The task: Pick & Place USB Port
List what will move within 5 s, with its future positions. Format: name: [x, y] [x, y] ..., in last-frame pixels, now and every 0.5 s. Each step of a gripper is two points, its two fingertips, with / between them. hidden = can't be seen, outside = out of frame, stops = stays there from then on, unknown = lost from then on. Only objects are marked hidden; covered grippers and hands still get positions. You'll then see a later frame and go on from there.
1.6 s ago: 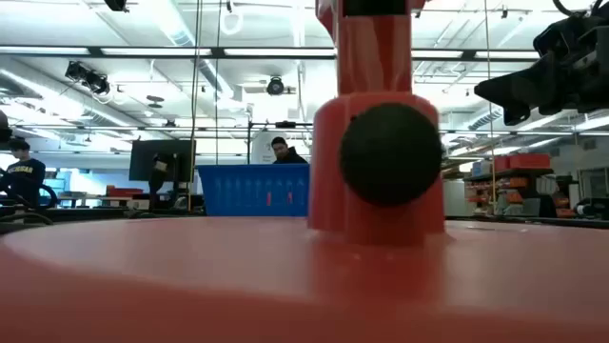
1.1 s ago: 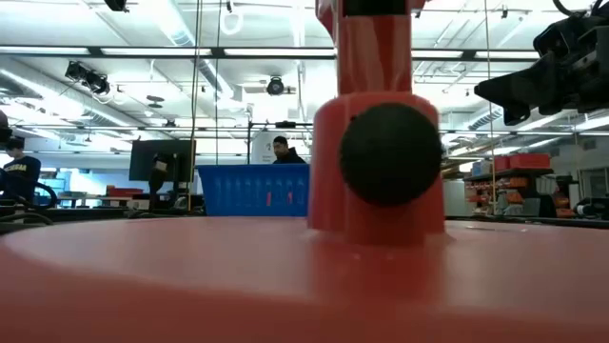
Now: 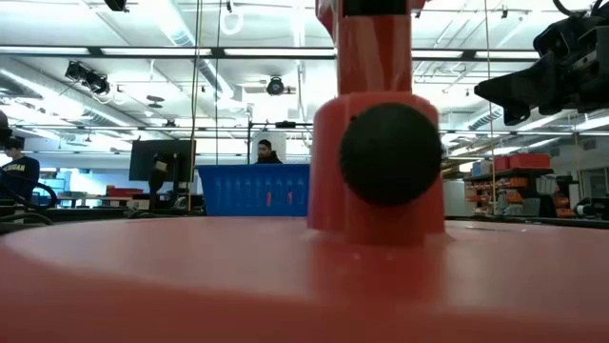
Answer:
thin black cable: [181, 212] [181, 212] [181, 212] [181, 212] [181, 212] [181, 212] [181, 212] [181, 212] [181, 212] [209, 195] [255, 124]
robot's left gripper: outside outside outside outside [195, 124]/[196, 124] [193, 170]/[194, 172] [202, 192]/[193, 200] [213, 198]/[204, 208] [213, 207]/[209, 213] [219, 199]/[219, 200] [268, 115]/[268, 114]
robot's right gripper: [481, 87]/[477, 90] [481, 87]/[477, 90] [479, 86]/[476, 89] [477, 47]/[475, 51] [479, 31]/[476, 36] [458, 60]/[457, 64] [455, 61]/[454, 65] [455, 61]/[454, 65] [455, 60]/[454, 64] [455, 61]/[454, 65] [453, 66]/[452, 69]

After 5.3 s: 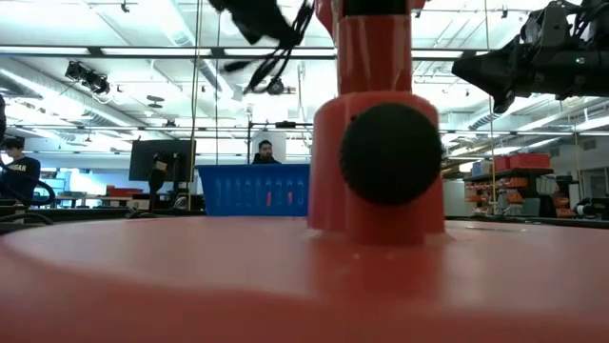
thin black cable: [276, 52] [293, 103] [285, 154] hidden hidden hidden hidden hidden hidden hidden hidden
black cable with large plug: [152, 202] [152, 202] [152, 202] [152, 202] [152, 202] [152, 202] [152, 202] [152, 202] [142, 205] [188, 176] [250, 139]
robot's left gripper: [293, 40]/[292, 38] [320, 80]/[319, 78] [320, 133]/[320, 131] [328, 140]/[324, 127] [262, 120]/[255, 116] [174, 153]/[144, 157] [158, 203]/[122, 208] [147, 226]/[112, 232] [131, 238]/[124, 239] [173, 151]/[171, 151] [280, 54]/[278, 53]

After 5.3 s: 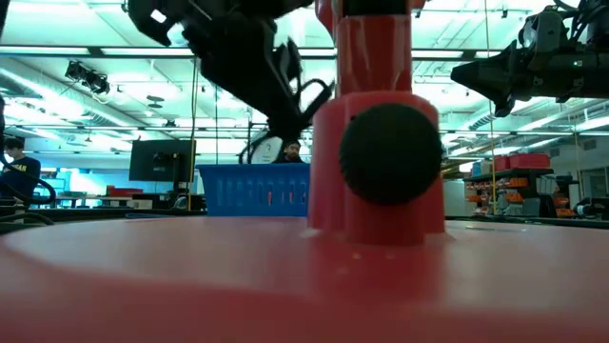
looped black cable: [17, 225] [17, 225] [17, 225] [17, 225] [17, 225] [17, 225] [17, 225] [18, 226] [59, 142] [200, 98] [285, 137]
robot's left gripper: [301, 123]/[299, 122] [320, 120]/[313, 114] [284, 110]/[276, 101] [113, 88]/[118, 77] outside outside outside outside outside [226, 80]/[226, 81] [296, 153]/[296, 153]

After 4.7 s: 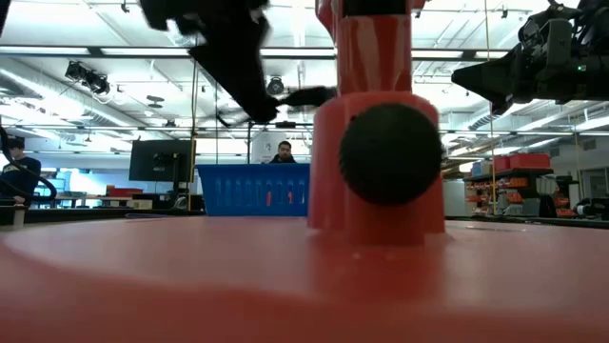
looped black cable: [278, 105] [290, 159] hidden hidden hidden hidden hidden hidden hidden hidden hidden
robot's left gripper: [269, 121]/[268, 122] [306, 158]/[305, 158] [310, 161]/[309, 162] [316, 122]/[322, 123] [312, 124]/[324, 122] [333, 161]/[344, 153] [325, 191]/[342, 182] [331, 192]/[349, 182] [332, 214]/[351, 205] [342, 207]/[359, 197] [359, 159]/[373, 148]
robot's right gripper: [454, 75]/[452, 78] [454, 76]/[452, 79] [454, 78]/[452, 81] [454, 79]/[452, 82] [454, 77]/[452, 80] [454, 77]/[452, 80] [455, 75]/[453, 77] [455, 74]/[453, 77] [455, 74]/[453, 77] [455, 74]/[453, 77] [428, 89]/[429, 90]

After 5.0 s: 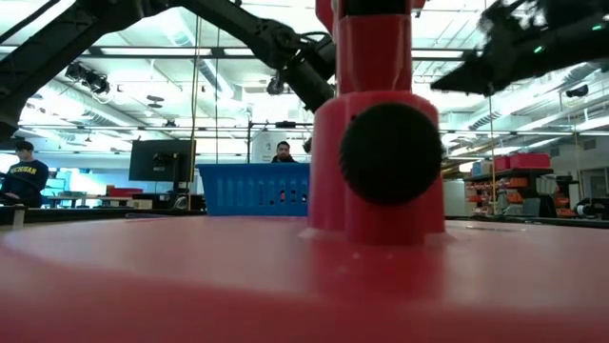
robot's left gripper: [359, 159]/[373, 148] [318, 156]/[332, 152] [316, 144]/[327, 143] [290, 143]/[297, 146] [324, 135]/[333, 136] [282, 99]/[290, 97] [255, 100]/[266, 92] [259, 96]/[269, 87] [262, 92]/[271, 82] stops
robot's right gripper: [428, 89]/[429, 90] [396, 148]/[397, 148] [450, 177]/[452, 174] [440, 185]/[445, 183] [410, 187]/[415, 186] [404, 192]/[407, 192] [364, 183]/[370, 186] [337, 191]/[346, 198] [340, 209]/[351, 217] [338, 222]/[343, 224] [344, 186]/[344, 186]

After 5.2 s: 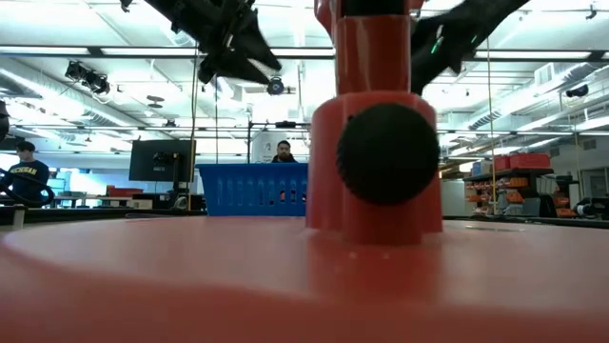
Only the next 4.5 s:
black cable bundle with red strap: hidden hidden hidden hidden hidden [307, 12] [291, 59] [292, 108] [298, 136] hidden
robot's left gripper: [270, 81]/[280, 68] [301, 2]/outside outside outside outside outside [316, 31]/[318, 22] [337, 87]/[339, 82] [343, 130]/[344, 126] [335, 143]/[343, 124]
robot's right gripper: [343, 133]/[343, 133] outside outside outside outside [378, 22]/[377, 28] [393, 34]/[394, 39] [393, 37]/[394, 43] stops

